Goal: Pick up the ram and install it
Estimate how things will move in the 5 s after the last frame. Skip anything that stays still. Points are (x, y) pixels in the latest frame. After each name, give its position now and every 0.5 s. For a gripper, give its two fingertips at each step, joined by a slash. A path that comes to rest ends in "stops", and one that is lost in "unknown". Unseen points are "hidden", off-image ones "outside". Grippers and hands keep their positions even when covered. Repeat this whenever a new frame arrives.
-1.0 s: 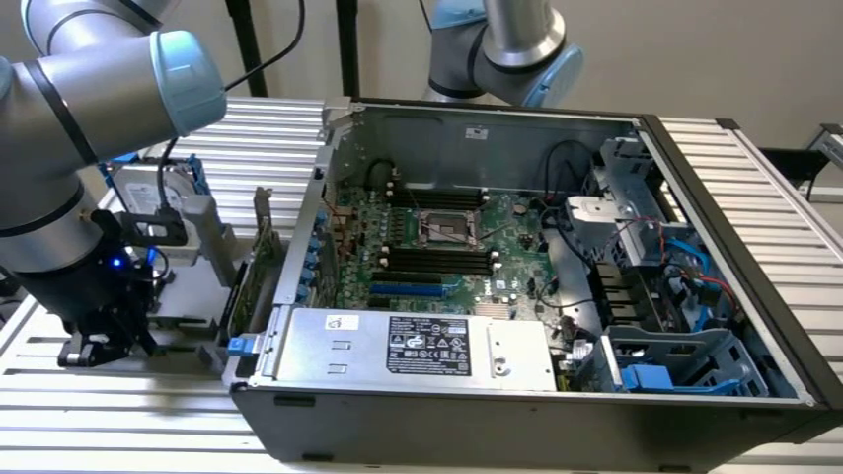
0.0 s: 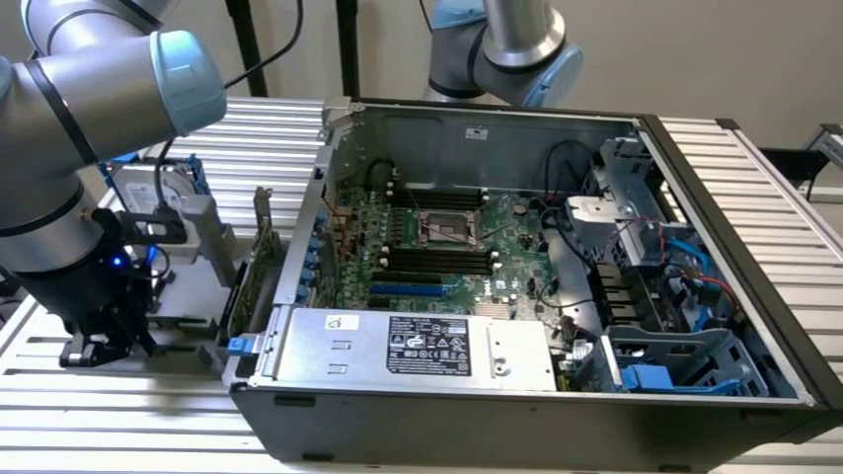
green RAM stick: (140, 352) (133, 344) (126, 337) (119, 330) (112, 323) (105, 312) (107, 300) (113, 286) (121, 271) (137, 258) (152, 246)
gripper: (144, 352)/(143, 355) (144, 352)/(143, 355) (141, 348)/(140, 351) (133, 339)/(132, 342) (124, 327)/(122, 331) (116, 315)/(115, 318) (115, 302)/(113, 305) (120, 288)/(119, 291) (129, 272)/(127, 275) (138, 256)/(137, 259) (156, 243)/(154, 246)

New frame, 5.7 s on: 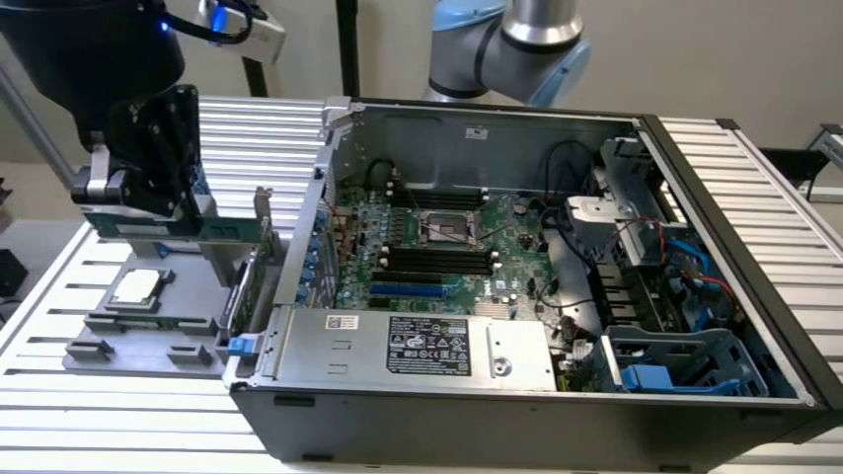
green RAM stick: (174, 228) (201, 223) (229, 217) (257, 212) (285, 207) (308, 201) (329, 195) (348, 189) (367, 185) (386, 182) (405, 181)
gripper: (188, 227)/(186, 230) (213, 217)/(212, 220) (240, 209)/(239, 212) (271, 208)/(270, 211) (299, 205)/(298, 209) (321, 199)/(321, 202) (341, 193)/(341, 196) (360, 188)/(360, 191) (378, 184)/(377, 186) (397, 182)/(397, 184) (415, 181)/(416, 184)

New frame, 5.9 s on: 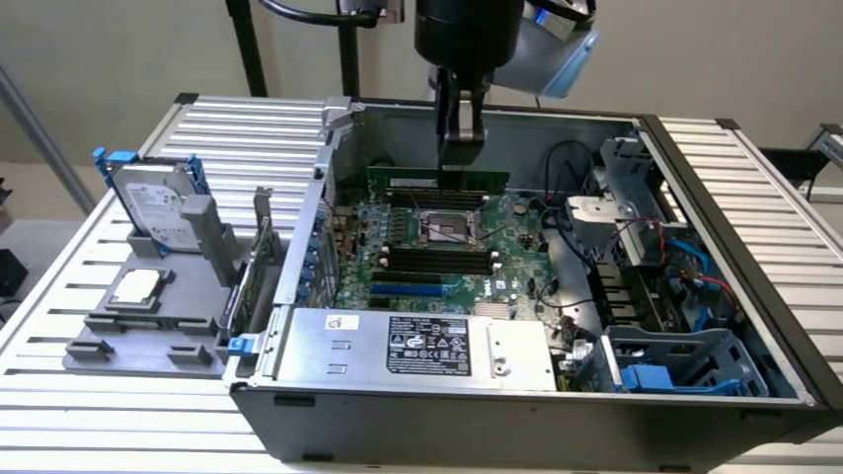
green RAM stick: (439, 180) (444, 179) (449, 178) (454, 177) (458, 176) (458, 176) (457, 178) (455, 183) (452, 187) (449, 193) (447, 199)
gripper: (447, 180)/(447, 182) (459, 177)/(460, 179) (464, 175)/(465, 177) (466, 176)/(466, 178) (466, 176)/(466, 178) (466, 176)/(466, 178) (466, 176)/(466, 178) (465, 179)/(465, 181) (461, 185)/(461, 188) (456, 192)/(456, 194) (454, 199)/(454, 201)

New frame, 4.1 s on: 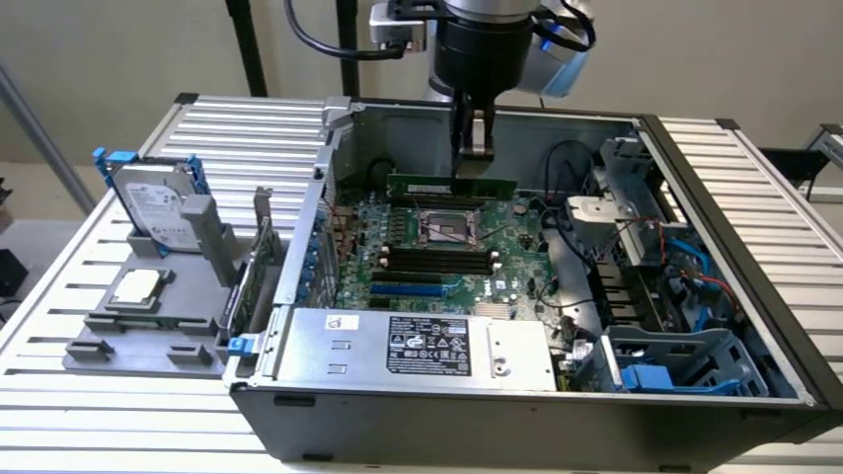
green RAM stick: (452, 188) (449, 194) (447, 200) (447, 206) (447, 212) (447, 218) (447, 223) (445, 229) (444, 234) (443, 238) (442, 242)
gripper: (460, 187)/(460, 189) (455, 193)/(456, 196) (454, 200)/(454, 202) (453, 206)/(453, 208) (452, 212)/(452, 214) (454, 218)/(454, 220) (454, 224)/(454, 226) (453, 229)/(453, 231) (452, 234)/(452, 236) (451, 238)/(451, 240) (450, 242)/(450, 244)

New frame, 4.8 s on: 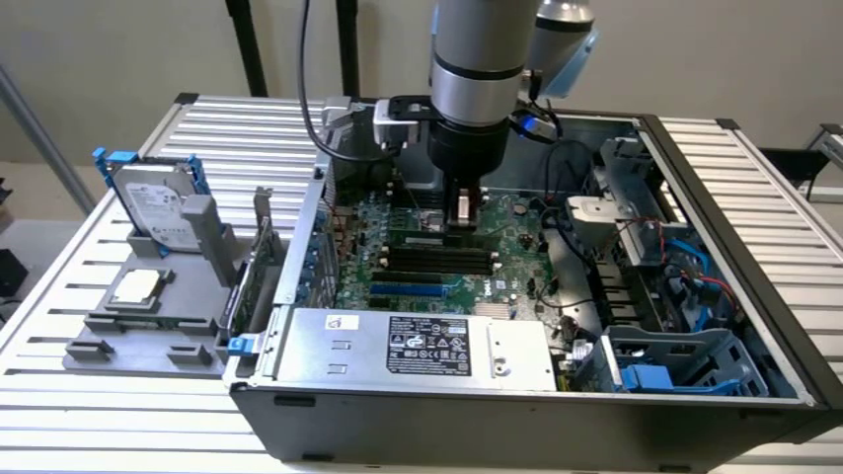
green RAM stick: (443, 241) (442, 245) (441, 248) (440, 252) stops
gripper: (450, 240)/(451, 243) (450, 245)/(450, 247) (449, 249)/(449, 251) (448, 253)/(448, 255) stops

